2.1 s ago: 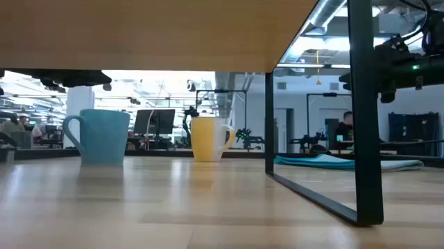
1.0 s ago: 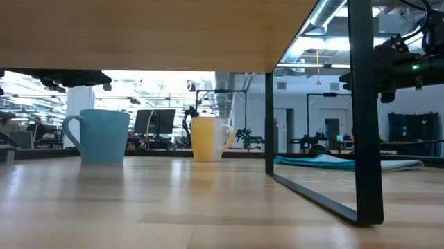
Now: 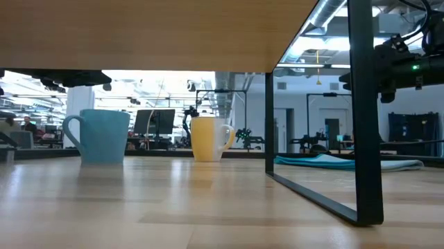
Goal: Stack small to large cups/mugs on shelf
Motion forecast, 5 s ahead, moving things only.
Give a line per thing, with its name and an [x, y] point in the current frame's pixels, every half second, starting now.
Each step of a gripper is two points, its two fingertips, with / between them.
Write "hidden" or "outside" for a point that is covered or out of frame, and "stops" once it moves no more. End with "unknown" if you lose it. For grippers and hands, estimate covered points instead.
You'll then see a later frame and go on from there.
robot's right gripper: [340, 79]/[344, 87] [340, 79]/[344, 87] [340, 79]/[344, 87] [340, 77]/[345, 86] [356, 32]/[356, 48] [360, 12]/[366, 25] [375, 24]/[381, 38] [390, 28]/[389, 46] outside outside outside

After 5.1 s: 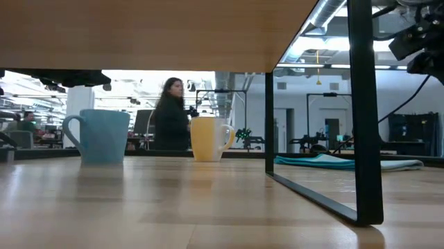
yellow mug: hidden hidden [443, 118] [443, 118] [440, 99] [373, 47] [326, 10] hidden hidden hidden hidden
robot's right gripper: outside outside outside outside outside [393, 22]/[393, 23] outside outside outside outside outside

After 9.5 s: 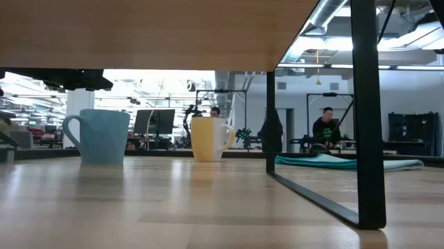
robot's left gripper: [106, 82]/[116, 82] [105, 82]/[116, 82] [106, 82]/[116, 83] [106, 82]/[116, 83] [106, 82]/[116, 83] [106, 82]/[116, 83] [106, 82]/[116, 83] [105, 82]/[116, 83] [105, 82]/[116, 82] [106, 77]/[117, 75] [109, 71]/[119, 67]
robot's right gripper: outside outside outside outside outside outside outside outside outside [315, 29]/[311, 34] [324, 48]/[319, 53]

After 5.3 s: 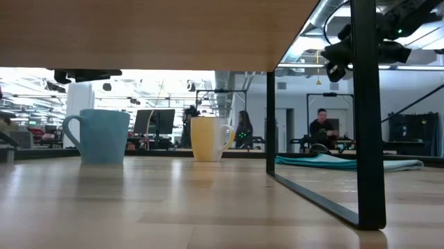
robot's left gripper: [115, 73]/[126, 70] [123, 76]/[134, 75] [129, 71]/[139, 69] [150, 59]/[156, 56] [180, 59]/[185, 57] [197, 77]/[203, 75] [194, 95]/[199, 94] [198, 105]/[204, 102] [199, 105]/[206, 102] [196, 124]/[205, 122] [199, 127]/[206, 125]
robot's right gripper: [327, 49]/[322, 54] [308, 39]/[307, 43] [335, 46]/[335, 50] [346, 58]/[346, 62] [346, 64]/[346, 68] stops

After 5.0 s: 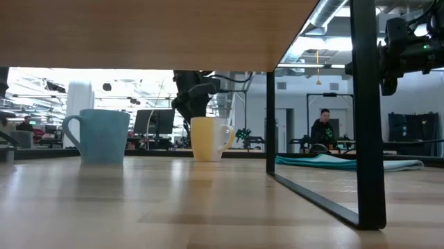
yellow and white mug: [210, 139] [205, 138] [190, 112] [175, 86] hidden hidden hidden hidden hidden hidden hidden
robot's left gripper: [199, 127]/[206, 125] [202, 128]/[203, 128] [191, 124]/[191, 124] [180, 87]/[180, 87] [168, 16]/[168, 16] outside outside outside outside outside outside

